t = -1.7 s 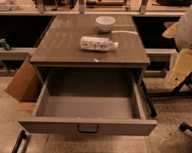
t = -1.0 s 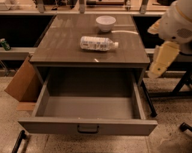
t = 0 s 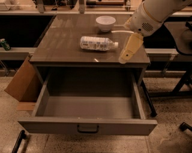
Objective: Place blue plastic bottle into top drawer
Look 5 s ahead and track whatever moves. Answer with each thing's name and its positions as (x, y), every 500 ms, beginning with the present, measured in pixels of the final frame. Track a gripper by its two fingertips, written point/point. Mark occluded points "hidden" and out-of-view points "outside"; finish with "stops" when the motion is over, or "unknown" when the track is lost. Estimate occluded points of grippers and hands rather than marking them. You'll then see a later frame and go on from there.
clear plastic bottle with blue-white label: (98, 44) (98, 44) (98, 44) (98, 44) (98, 46) (97, 49) (99, 52) (99, 60) (97, 69) (98, 77) (102, 85)
robot gripper with yellow fingers: (121, 62)/(124, 26) (112, 57)/(115, 26) (103, 56)/(106, 28) (95, 57)/(98, 31) (92, 57)/(95, 38) (91, 57)/(94, 44) (92, 60)/(95, 47) (91, 68)/(95, 54) (89, 77)/(94, 62) (90, 84)/(95, 69) (93, 91)/(98, 78)

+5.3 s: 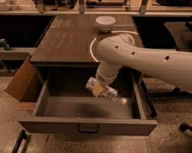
clear plastic bottle with blue-white label: (105, 91) (104, 98) (104, 99) (106, 98) (107, 94) (104, 87) (99, 84) (100, 85) stops
robot gripper with yellow fingers: (95, 96)/(100, 83) (95, 101)/(101, 89) (95, 102)/(101, 90) (95, 99)/(103, 88) (91, 93)/(104, 82) (85, 88)/(102, 76) (81, 87)/(99, 75) (82, 88)/(100, 75) (84, 88)/(101, 75) (86, 88)/(103, 76) (89, 90)/(105, 77)

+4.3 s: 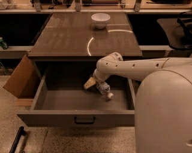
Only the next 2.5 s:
robot gripper with yellow fingers: (85, 88)/(102, 75) (88, 89)/(104, 76) (91, 91)/(106, 78) (93, 91)/(108, 78) (97, 93)/(113, 79) (102, 94)/(118, 79)

